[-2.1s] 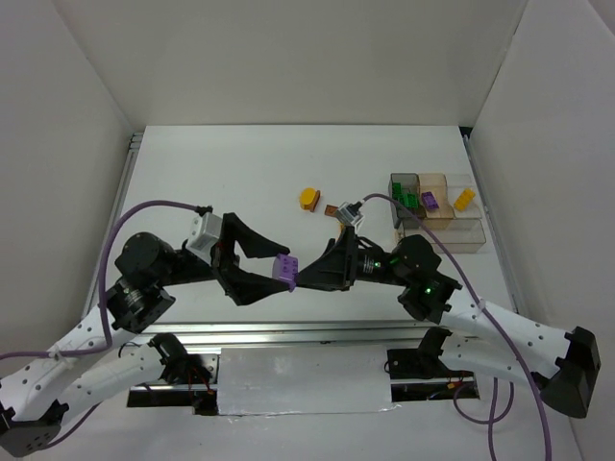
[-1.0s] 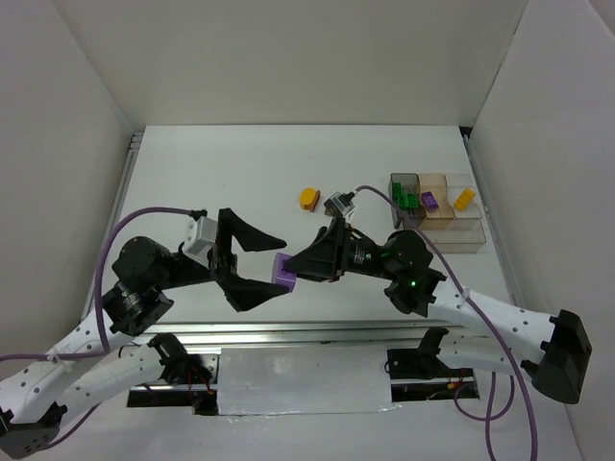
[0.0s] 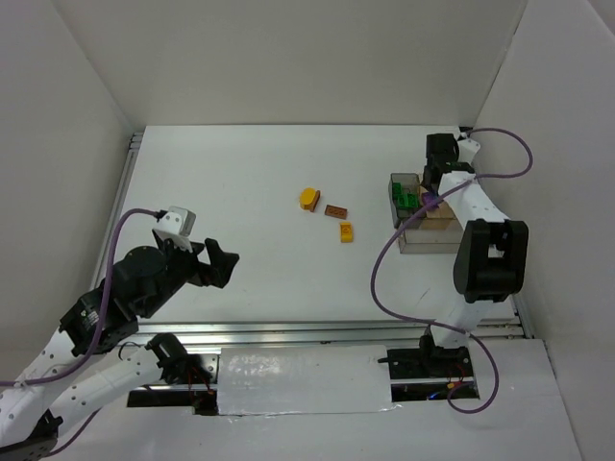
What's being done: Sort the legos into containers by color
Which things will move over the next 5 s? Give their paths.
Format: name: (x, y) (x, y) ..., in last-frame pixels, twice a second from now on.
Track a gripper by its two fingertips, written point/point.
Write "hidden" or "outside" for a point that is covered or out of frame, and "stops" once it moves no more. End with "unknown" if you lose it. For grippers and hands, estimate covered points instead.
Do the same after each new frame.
small yellow lego brick: (346, 231) (346, 231) (346, 231) (346, 231) (346, 231) (347, 230) (349, 225) hidden hidden hidden (455, 203)
robot's right gripper: (437, 186)/(452, 195) (440, 191)/(455, 199) (429, 186)/(456, 200) (348, 179)/(379, 186) (331, 230)/(357, 231) (336, 236)/(353, 236) (355, 213)/(366, 214) (455, 193)/(464, 201) (469, 192)/(477, 200) (468, 196)/(476, 204) (462, 198)/(471, 207)

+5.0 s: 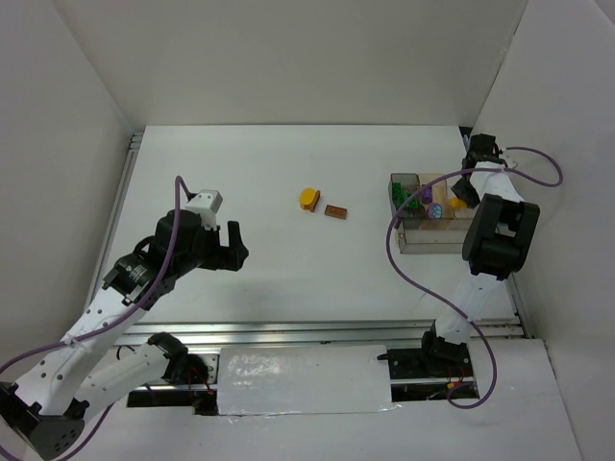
rounded yellow lego: (307, 198) (307, 198) (307, 198) (307, 198) (307, 198) (307, 198) (312, 213) (320, 240) (326, 257) (331, 260) (336, 264)
flat brown lego plate: (315, 201) (315, 201) (315, 201) (315, 201) (315, 201) (315, 201) (320, 219) (327, 238) hidden hidden (343, 279)
robot's left gripper: (214, 246)/(247, 251) (215, 246)/(248, 251) (208, 244)/(242, 246) (231, 233)/(262, 230) (285, 196)/(312, 196) (295, 200)/(315, 202) (282, 217)/(301, 223) (313, 236)/(325, 256) (322, 254)/(332, 277) (319, 248)/(336, 282) (294, 220)/(314, 243)
robot's right gripper: (463, 198)/(472, 207) (454, 196)/(467, 207) (438, 177)/(461, 195) (378, 188)/(408, 202) (367, 225)/(393, 234) (361, 237)/(385, 243) (360, 239)/(384, 248) (347, 236)/(363, 246) (324, 261)/(330, 262) (327, 254)/(334, 252) (339, 252)/(341, 245)

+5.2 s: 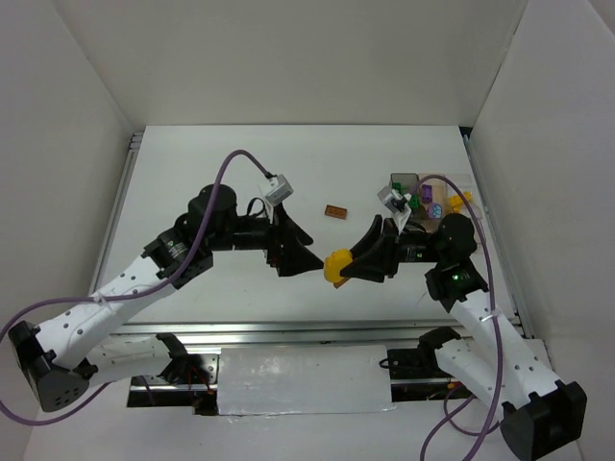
rounded yellow lego: (337, 265) (329, 264) (328, 264) (328, 264) (326, 263) (310, 236) (288, 227) (281, 240) (279, 243) (280, 246) (284, 253)
flat brown lego plate: (343, 279) (335, 279) (332, 279) (332, 278) (332, 277) (337, 276) (391, 220) (431, 232) (432, 234) (425, 235) (421, 236)
robot's left gripper: (312, 241)/(323, 263) (324, 262)/(326, 279) (324, 265)/(326, 274) (324, 265)/(326, 274) (321, 261)/(323, 271) (306, 235)/(308, 245) (283, 225)/(290, 233) (274, 241)/(282, 249) (273, 242)/(280, 251) (273, 243)/(281, 252) (282, 251)/(286, 262)
robot's right gripper: (340, 269)/(338, 260) (329, 269)/(327, 259) (326, 276)/(323, 253) (327, 276)/(325, 266) (327, 275)/(325, 265) (331, 280)/(329, 270) (383, 211)/(393, 214) (435, 225)/(445, 233) (431, 228)/(441, 235) (422, 221)/(444, 240) (359, 208)/(378, 215)

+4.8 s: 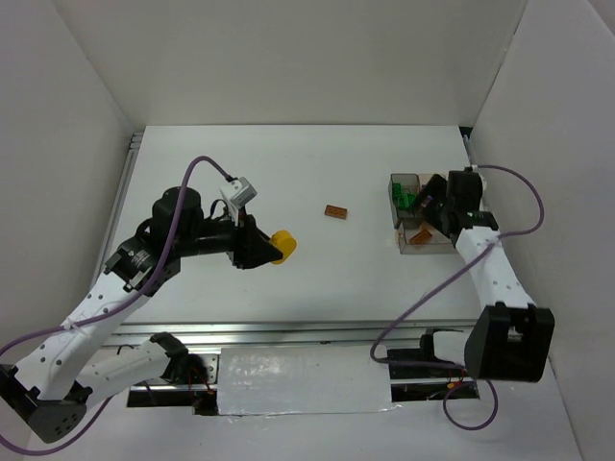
rounded yellow lego: (282, 247) (288, 264) (291, 268) (294, 254) (418, 199) (457, 202) (470, 204) (467, 206) stops
robot's left gripper: (276, 245)/(283, 254) (287, 260)/(286, 274) (290, 266)/(289, 278) (287, 255)/(290, 281) (218, 248)/(250, 255) (217, 250)/(250, 257) (222, 251)/(254, 260) (223, 251)/(255, 261) (223, 251)/(255, 261) (216, 248)/(250, 256) (205, 244)/(239, 247)
robot's right gripper: (412, 204)/(435, 222) (316, 264)/(320, 250) (294, 279)/(292, 260) (289, 261)/(292, 252) (440, 198)/(448, 208) (483, 187)/(490, 198) (475, 198)/(483, 207) (469, 199)/(477, 209) (463, 193)/(476, 209) (416, 169)/(435, 183) (338, 201)/(367, 208)

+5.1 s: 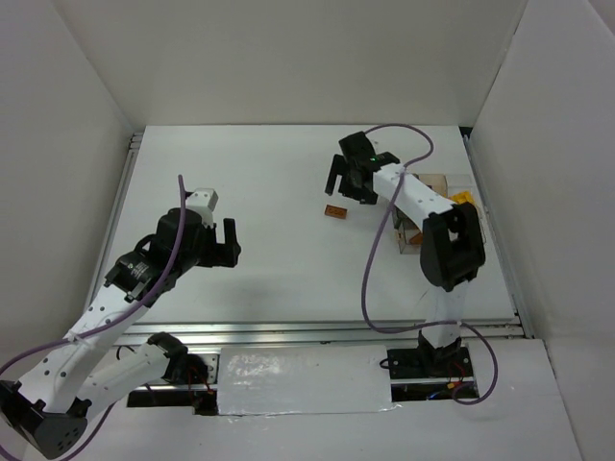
flat brown lego plate: (335, 211) (335, 211) (335, 211) (341, 206) (393, 215) (429, 233) (432, 239) stops
robot's left gripper: (205, 244)/(240, 247) (207, 245)/(241, 248) (209, 245)/(243, 249) (210, 244)/(244, 249) (210, 245)/(244, 249) (212, 245)/(245, 250) (212, 245)/(245, 251) (200, 242)/(235, 244) (144, 232)/(183, 218) (113, 264)/(152, 246) (107, 274)/(146, 255)
robot's right gripper: (333, 193)/(362, 201) (328, 200)/(356, 208) (326, 208)/(351, 214) (328, 214)/(349, 219) (400, 184)/(422, 195) (423, 224)/(443, 237) (421, 225)/(444, 241) (414, 207)/(443, 225) (426, 219)/(461, 232) (484, 257)/(520, 267) (470, 259)/(507, 269)

